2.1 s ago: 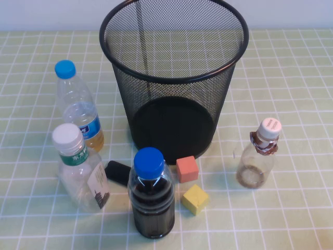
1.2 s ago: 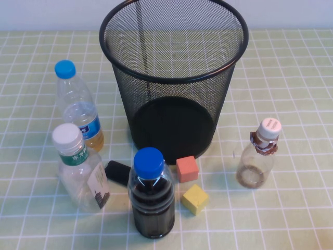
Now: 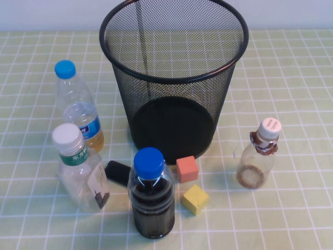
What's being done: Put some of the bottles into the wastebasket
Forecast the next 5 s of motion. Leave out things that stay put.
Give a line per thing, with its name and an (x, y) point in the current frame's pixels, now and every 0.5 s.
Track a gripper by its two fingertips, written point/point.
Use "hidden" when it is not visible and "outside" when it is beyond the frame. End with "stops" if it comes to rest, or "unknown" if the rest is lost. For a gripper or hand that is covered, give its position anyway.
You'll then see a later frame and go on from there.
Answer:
small clear bottle with brown neck wrapper: (259, 155) (259, 155) (259, 155) (259, 155) (259, 155) (259, 155) (259, 155) (257, 155) (263, 149) hidden hidden
robot's right gripper: outside outside outside outside (310, 105)/(326, 103) (285, 121)/(324, 115) (284, 130)/(313, 127) (286, 132)/(303, 129) (300, 124)/(318, 121) outside outside

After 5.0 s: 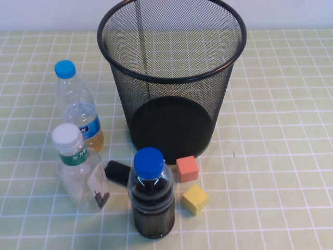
small clear bottle with brown neck wrapper: hidden (189, 8) (176, 61) (171, 99) (168, 128) (171, 127) (172, 126) (171, 127) (170, 128) stops
robot's right gripper: outside outside (212, 9)/(230, 7) outside outside outside outside outside outside outside outside

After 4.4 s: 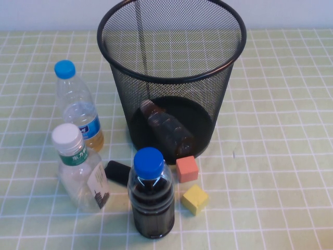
robot's left gripper: outside outside outside outside outside outside outside (0, 196)/(0, 196) (29, 151)/(52, 153) (59, 150)/(92, 148) (61, 157)/(86, 159)

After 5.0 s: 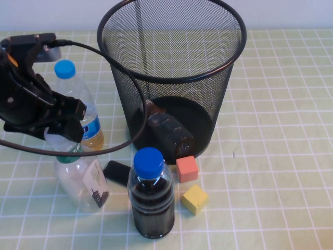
small clear bottle with brown neck wrapper: (169, 129) (169, 129) (169, 129) (169, 129) (169, 129) (170, 128) (175, 124) (178, 123) stops
white-capped bottle with green neck label: (78, 168) (69, 117) (60, 66) (64, 26) (116, 36) (158, 47) (155, 64) (155, 85) (159, 96) (164, 98) (170, 101)
robot's left gripper: (61, 157)/(86, 159) (58, 140)/(81, 142) outside/(22, 113) outside (110, 0)/(131, 0) (137, 43)/(155, 44) (138, 41)/(158, 40) (153, 64)/(163, 64) (101, 65)/(101, 65) (28, 198)/(28, 198) outside

